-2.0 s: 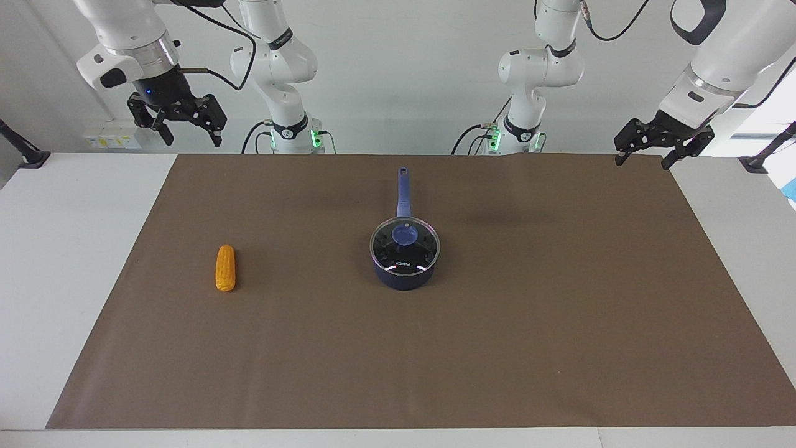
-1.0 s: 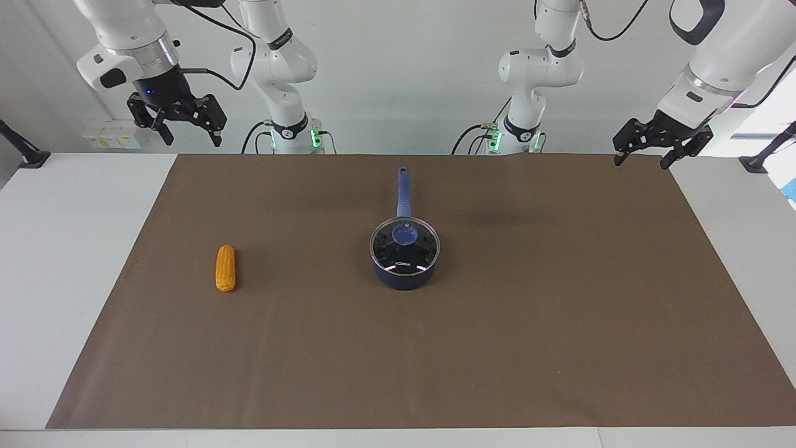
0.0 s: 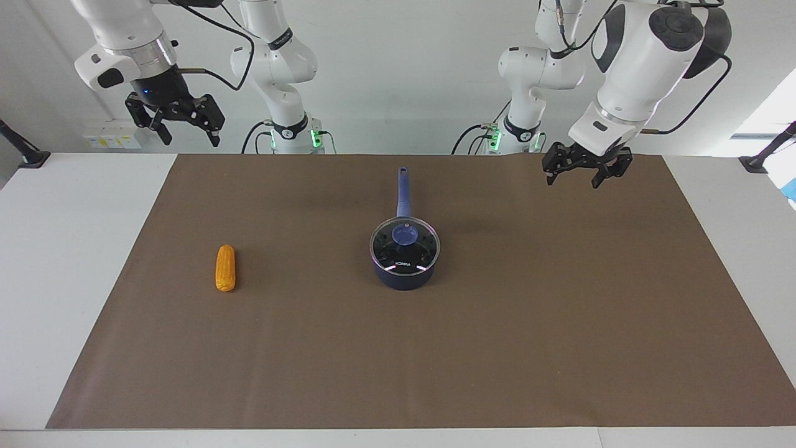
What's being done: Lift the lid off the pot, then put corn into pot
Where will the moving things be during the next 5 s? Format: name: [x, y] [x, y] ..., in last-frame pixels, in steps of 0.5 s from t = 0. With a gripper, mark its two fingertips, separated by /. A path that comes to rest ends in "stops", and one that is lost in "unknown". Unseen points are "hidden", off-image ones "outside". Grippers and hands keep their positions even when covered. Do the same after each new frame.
robot's left gripper: [553, 181]/[595, 183] [511, 198]/[550, 198] [470, 211]/[508, 210] [429, 218]/[466, 217] [406, 223]/[442, 224] [390, 231]/[426, 232] [389, 238]/[425, 238] [391, 237]/[427, 236] [390, 238]/[424, 237] [391, 239]/[421, 239] [395, 240]/[416, 239]
robot's right gripper: [170, 141]/[214, 142] [169, 141]/[214, 142] [170, 141]/[214, 142] [167, 141]/[211, 143] [166, 149]/[211, 151] [181, 207]/[226, 205] [202, 279]/[243, 274] [204, 294]/[242, 283] [203, 287]/[239, 277] [215, 285]/[232, 280] [207, 281]/[223, 277]

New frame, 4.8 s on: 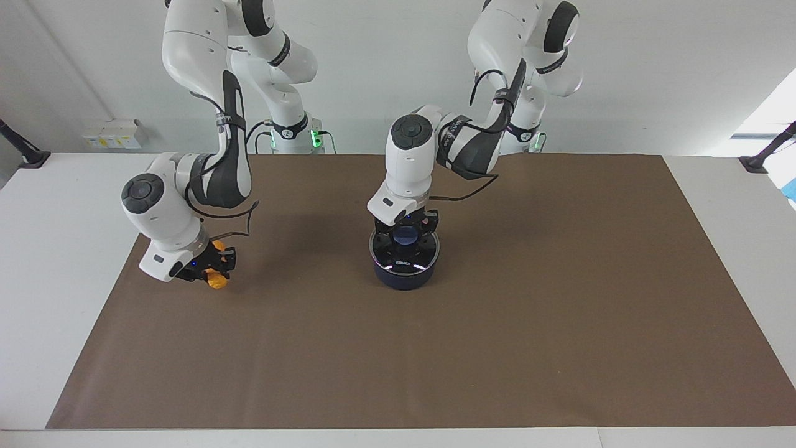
yellow corn cob: [218, 265] [224, 264] [233, 253] [277, 242] [344, 230] [375, 233] [392, 241] [401, 251] [405, 254] stops
glass lid with blue knob: [404, 245] [407, 244] [420, 245] [453, 254] [515, 270] [558, 273] [585, 269] [592, 250] stops
robot's left gripper: [393, 240]/[418, 239] [395, 240]/[415, 239] [409, 242]/[426, 241] [454, 255]/[471, 251] [523, 273]/[539, 269] [574, 273]/[589, 270] [589, 255]/[605, 253] [590, 245]/[604, 243] [590, 245]/[613, 242] [593, 247]/[625, 244] [585, 243]/[621, 242]
robot's right gripper: [210, 281]/[226, 277] [213, 283]/[230, 280] [219, 269]/[237, 267] [283, 252]/[301, 251] [349, 236]/[366, 236] [380, 247]/[396, 247] [396, 259]/[412, 258] [396, 263]/[412, 262] [400, 262]/[415, 262] [396, 263]/[416, 262] [376, 257]/[413, 255]

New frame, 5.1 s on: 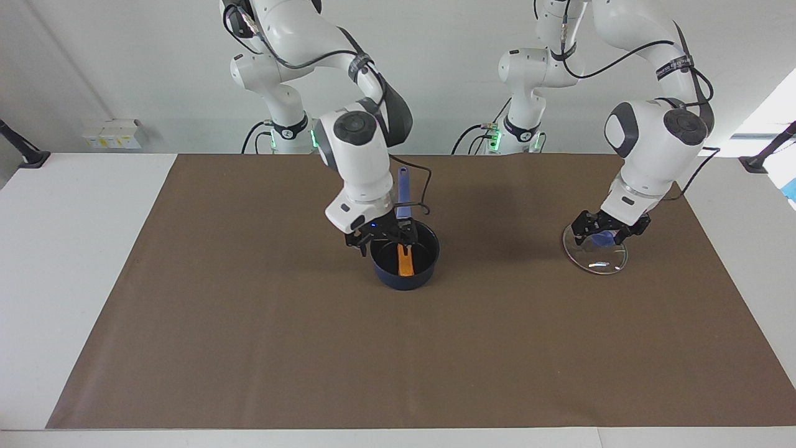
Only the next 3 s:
robot's left gripper: [582, 242]/[618, 241] [594, 220]/[634, 220] [613, 195]/[655, 197] [619, 174]/[661, 176] [622, 170]/[665, 172] [627, 166]/[671, 168] [628, 164]/[673, 166]
robot's right gripper: [365, 253]/[403, 252] [292, 217]/[335, 218] [234, 174]/[278, 173] [194, 163]/[238, 165] [190, 162]/[235, 165] [183, 144]/[227, 146] [173, 142]/[218, 145]

